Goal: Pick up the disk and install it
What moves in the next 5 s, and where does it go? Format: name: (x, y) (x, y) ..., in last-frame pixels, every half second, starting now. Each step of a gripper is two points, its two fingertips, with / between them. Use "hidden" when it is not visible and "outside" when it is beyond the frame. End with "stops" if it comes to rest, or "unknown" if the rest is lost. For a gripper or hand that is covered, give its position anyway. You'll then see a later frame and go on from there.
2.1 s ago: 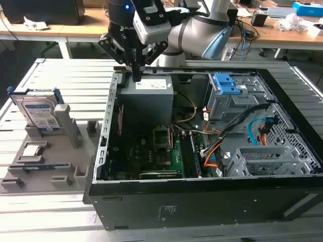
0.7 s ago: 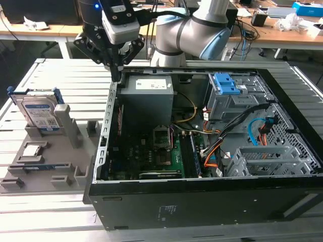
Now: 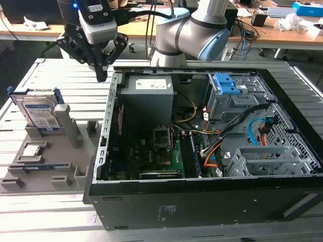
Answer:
gripper: (104, 80)/(104, 80) (97, 80)/(97, 80) (89, 80)/(89, 80) (82, 80)/(81, 80) (73, 80)/(72, 80) (64, 80)/(64, 80) (57, 80)/(57, 80) (52, 80)/(52, 80) (49, 80)/(49, 80) (47, 80)/(47, 80) (44, 80)/(43, 80)

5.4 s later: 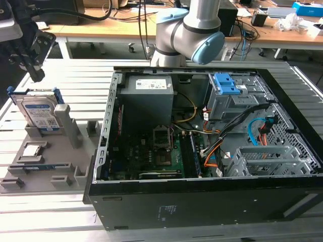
gripper: (39, 80)/(38, 80) (34, 80)/(34, 80) (31, 80)/(31, 80) (28, 80)/(27, 80) (24, 80)/(23, 80) (19, 80)/(19, 80) (14, 80)/(14, 80) (10, 80)/(10, 80) (6, 80)/(6, 80) (0, 80)/(0, 80) outside

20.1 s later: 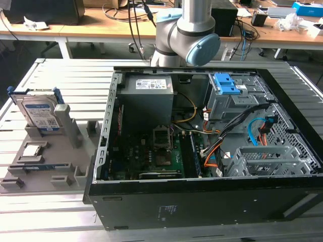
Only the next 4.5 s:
gripper: outside (3, 75)/outside (15, 78)/(6, 89) (24, 80)/(16, 91) (28, 84)/(21, 95) (29, 87)/(23, 97) (30, 91)/(24, 101) (32, 94)/(26, 105) (34, 98)/(28, 108) (35, 100)/(30, 111)

